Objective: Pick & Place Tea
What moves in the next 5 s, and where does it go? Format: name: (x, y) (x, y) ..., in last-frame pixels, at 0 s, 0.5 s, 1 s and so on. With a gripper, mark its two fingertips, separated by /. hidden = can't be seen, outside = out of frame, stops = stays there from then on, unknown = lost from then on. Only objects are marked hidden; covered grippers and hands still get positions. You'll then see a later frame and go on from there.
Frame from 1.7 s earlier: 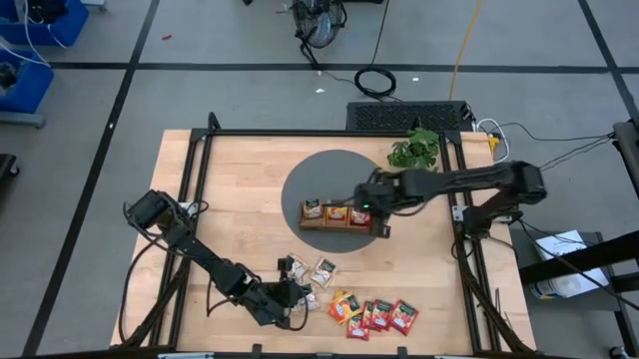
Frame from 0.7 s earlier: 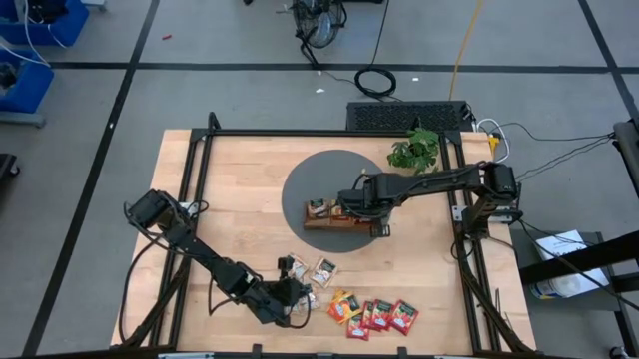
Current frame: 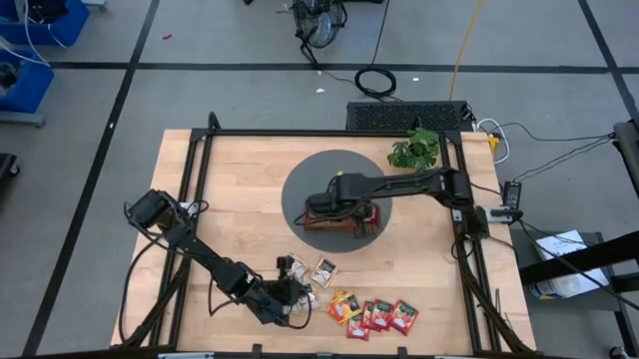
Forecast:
red tea bag: (365, 213) (365, 213) (364, 212) hidden hidden (351, 266) (344, 266) (339, 268) (339, 269) (340, 269) (345, 264)
robot's left gripper: (308, 288)/(308, 290) (308, 287)/(308, 289) (307, 286)/(307, 289) (309, 284)/(309, 286) (324, 284)/(325, 287) (334, 273)/(335, 290) (336, 255)/(339, 279) (338, 264)/(338, 266) (335, 266)/(336, 267) (337, 268)/(337, 270) (346, 258)/(346, 261)
robot's right gripper: (366, 207)/(366, 207) (366, 212)/(366, 212) (380, 204)/(380, 204) (388, 203)/(388, 203) (376, 227)/(376, 227) (360, 259)/(360, 259) (349, 258)/(349, 258) (348, 258)/(348, 258) (351, 262)/(350, 255) (362, 271)/(361, 257) (362, 264)/(361, 252)

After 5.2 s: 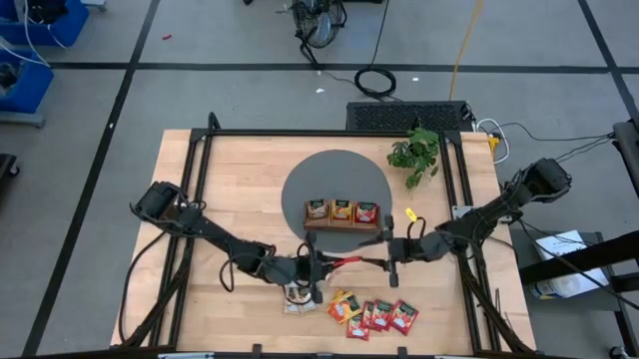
red tea bag: (347, 261) (347, 260) (347, 258) (351, 256) (361, 222) (366, 213) stops
robot's left gripper: (345, 261)/(346, 262) (345, 260)/(345, 261) (345, 257)/(345, 258) (338, 251)/(340, 264) (308, 280)/(309, 296) (301, 284)/(302, 298) stops
robot's right gripper: (358, 257)/(358, 244) (357, 260)/(355, 251) (352, 258)/(352, 257) (357, 254)/(357, 254) (372, 225)/(372, 225) (374, 208)/(374, 208) (367, 205)/(367, 205) (363, 209)/(363, 209) (360, 211)/(359, 207) (360, 207)/(361, 197) (364, 210)/(365, 203)

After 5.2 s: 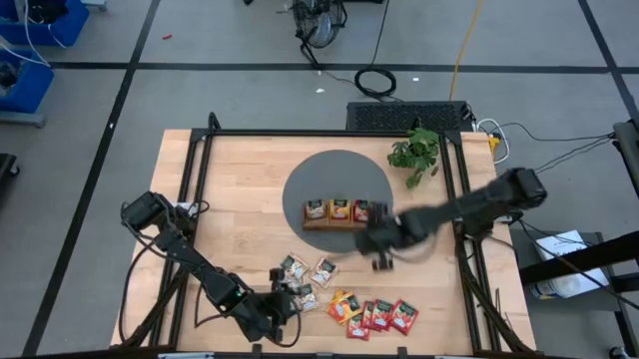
robot's left gripper: (304, 295)/(304, 310) (323, 291)/(324, 304) (331, 311)/(328, 325) (338, 326)/(332, 339) (341, 316)/(336, 329) (343, 312)/(338, 325) (343, 312)/(339, 325) (345, 311)/(340, 324) (350, 307)/(345, 320) (349, 306)/(345, 319) (345, 307)/(340, 321)
robot's right gripper: (365, 242)/(365, 239) (368, 303)/(368, 302) (370, 302)/(368, 296) (363, 300)/(362, 293) (355, 301)/(356, 295) (364, 304)/(365, 298) (369, 296)/(371, 289) (366, 296)/(368, 290) (370, 299)/(372, 293) (371, 297)/(371, 296) (370, 286)/(370, 285)

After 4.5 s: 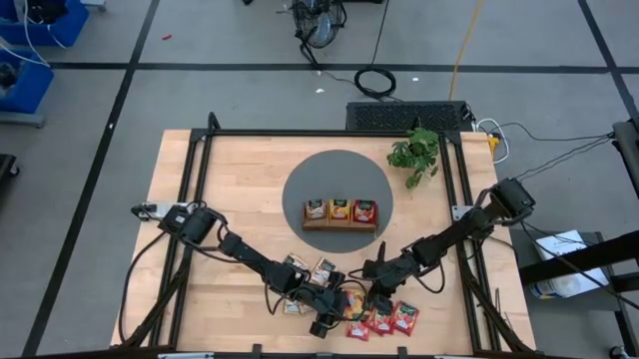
yellow tea bag: (354, 305) (355, 303) (355, 302) (359, 298) (359, 298) (359, 288) (360, 286) (361, 283) (359, 278) (356, 274) (353, 278)
robot's left gripper: (349, 306)/(345, 319) (345, 307)/(340, 321) (348, 305)/(346, 314) (348, 304)/(347, 307) (347, 304)/(347, 305) (350, 303)/(349, 306) (349, 295)/(349, 299) (351, 272)/(350, 283) (352, 269)/(351, 289) (352, 270)/(352, 278) (350, 273)/(350, 274)
robot's right gripper: (371, 297)/(371, 296) (370, 286)/(370, 285) (369, 301)/(369, 295) (368, 299)/(369, 292) (368, 295)/(368, 293) (365, 285)/(365, 285) (373, 280)/(373, 280) (368, 279)/(368, 279) (362, 275)/(362, 275) (358, 275)/(358, 275) (356, 280)/(356, 276)

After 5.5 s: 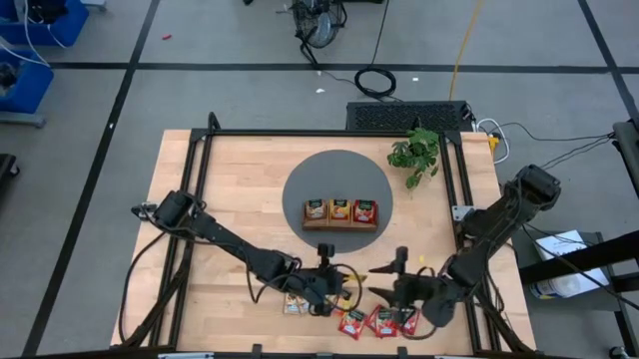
yellow tea bag: (353, 278) (358, 277) (359, 276) (358, 276) (356, 272) (351, 243) (344, 220) hidden hidden (338, 212) (338, 212)
robot's left gripper: (350, 275)/(350, 277) (355, 271)/(355, 273) (356, 273)/(355, 276) (353, 270)/(352, 278) (323, 290)/(322, 298) (299, 298)/(299, 300) (293, 294)/(293, 296) stops
robot's right gripper: (368, 287)/(369, 272) (369, 283)/(369, 269) (362, 275)/(362, 272) (362, 278)/(362, 278) (365, 273)/(365, 273) (361, 243)/(361, 243) (347, 214)/(347, 214) (342, 209)/(342, 209) (335, 211)/(335, 211) (340, 212)/(340, 212) (338, 210)/(339, 206)

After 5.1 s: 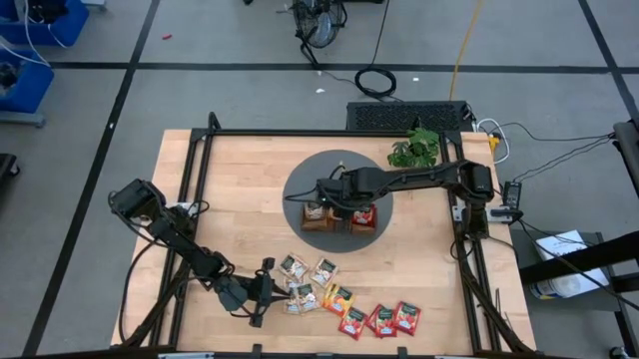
robot's left gripper: (292, 297)/(291, 299) (292, 297)/(291, 299) (295, 291)/(295, 293) (296, 285)/(296, 286) (289, 267)/(289, 269) (278, 251)/(284, 265) stops
robot's right gripper: (338, 210)/(339, 205) (352, 222)/(352, 220) (358, 278)/(358, 278) (354, 282)/(354, 281) (329, 283)/(329, 283) (306, 275)/(306, 275) (300, 278)/(300, 278) (298, 273)/(298, 273) (298, 271)/(298, 271) (300, 269)/(300, 269) (296, 276)/(296, 276)

